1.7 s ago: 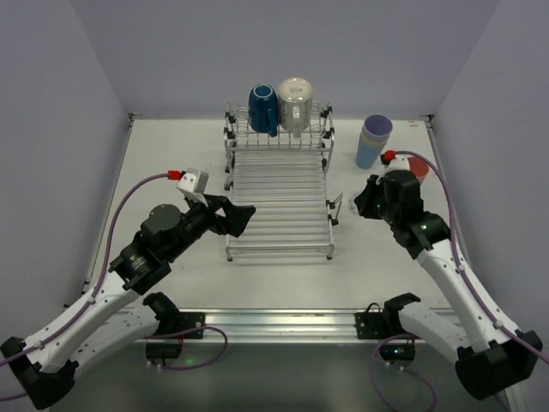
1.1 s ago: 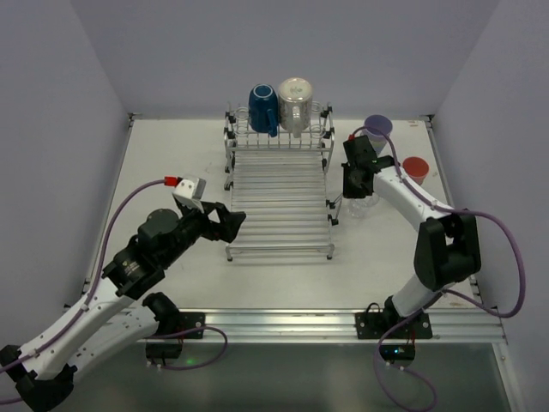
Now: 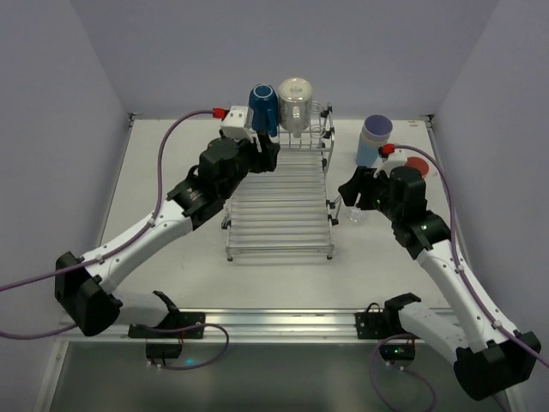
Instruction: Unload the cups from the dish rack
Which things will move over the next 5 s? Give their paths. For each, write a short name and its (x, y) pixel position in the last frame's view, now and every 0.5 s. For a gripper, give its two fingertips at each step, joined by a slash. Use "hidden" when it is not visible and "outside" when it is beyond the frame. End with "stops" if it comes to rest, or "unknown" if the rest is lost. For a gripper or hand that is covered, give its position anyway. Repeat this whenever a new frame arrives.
dark blue mug: (263, 109) (263, 109) (263, 109) (265, 107) (265, 106) (265, 105) (259, 104) (241, 109) (238, 108) (233, 113) (232, 124)
robot's left gripper: (257, 143)/(278, 145) (269, 120)/(284, 120) (268, 122)/(280, 122) (259, 122)/(270, 122) (254, 122)/(272, 123) (262, 120)/(267, 121) (254, 121)/(259, 122) (234, 125)/(240, 125) (230, 125)/(236, 125) (220, 125)/(225, 125) (221, 145)/(225, 146)
robot's right gripper: (340, 188)/(357, 188) (335, 193)/(350, 192) (334, 193)/(349, 192) (333, 193)/(348, 191) (333, 193)/(347, 192) (329, 196)/(343, 194) (326, 196)/(340, 193) (324, 195)/(337, 192) (314, 195)/(326, 191) (297, 182)/(303, 176) (263, 167)/(258, 160)

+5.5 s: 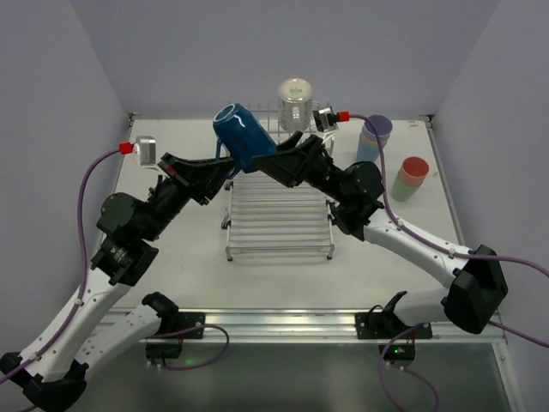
dark blue mug: (244, 139) (248, 152) (298, 177) (365, 207) (399, 220) (396, 216) stops
robot's left gripper: (231, 158)/(233, 159) (233, 164)/(241, 170) (212, 172)/(233, 185) (202, 193)/(229, 209) (209, 207)/(235, 224) (212, 207)/(238, 223) (224, 194)/(251, 208) (275, 135)/(302, 141) (291, 114)/(313, 117) (295, 116)/(308, 118) (294, 121)/(300, 122)
robot's right gripper: (251, 160)/(246, 155) (249, 153)/(248, 152) (285, 174)/(285, 174) (377, 209)/(379, 209) (388, 212)/(389, 213) (383, 209)/(386, 211) (381, 188)/(402, 197) (357, 200)/(374, 201) (346, 206)/(361, 204) stops

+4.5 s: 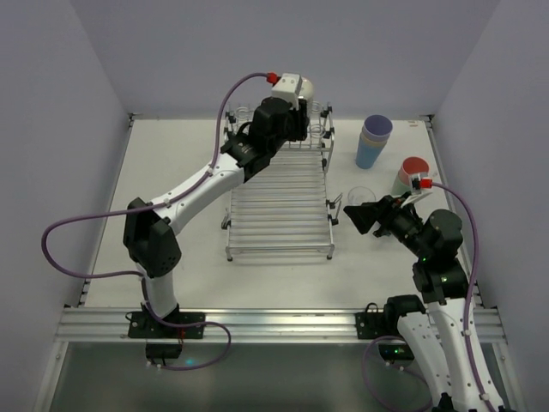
white floral mug: (297, 106) (285, 108) (270, 111) (265, 116) (270, 114) (278, 125) (273, 135) (264, 136) (263, 138) (273, 143) (273, 146)
robot's left gripper: (296, 117)/(308, 119) (293, 122)/(298, 123) (275, 123)/(281, 125) (280, 119)/(285, 120) (288, 116)/(293, 117) (292, 118)/(294, 120) (282, 136)/(283, 138) (269, 140)/(268, 143) (266, 150)/(265, 153) (279, 162)/(279, 165) (275, 170)/(274, 173)
robot's right gripper: (346, 207)/(361, 204) (346, 207)/(360, 204) (330, 199)/(342, 196) (325, 193)/(337, 190) (312, 186)/(321, 183) (290, 172)/(284, 177) (282, 160)/(271, 160) (276, 159)/(268, 154) (276, 174)/(270, 167) (286, 174)/(279, 167) (278, 168)/(276, 165)

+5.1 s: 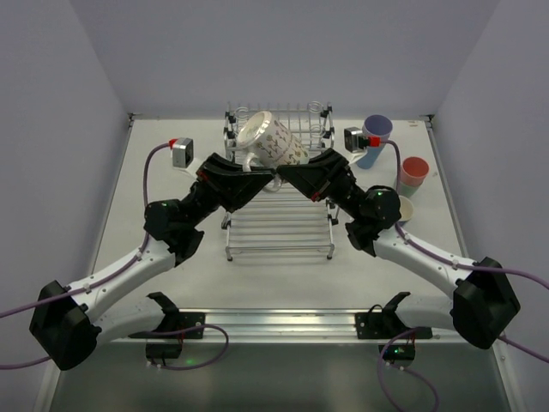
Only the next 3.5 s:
white floral mug: (272, 147) (281, 159) (292, 152) (321, 182) (368, 237) (365, 247) (360, 245) (361, 244)
robot's left gripper: (274, 171)/(273, 174) (280, 182)/(279, 194) (272, 191)/(279, 210) (212, 186)/(238, 204) (219, 205)/(245, 221) (212, 203)/(239, 219) (211, 202)/(239, 216) (208, 200)/(237, 212)
robot's right gripper: (278, 167)/(277, 166) (289, 166)/(288, 165) (300, 157)/(299, 157) (314, 182)/(315, 181) (364, 238)/(367, 238) (351, 239)/(353, 239) (346, 240)/(348, 241) (339, 229)/(369, 232)

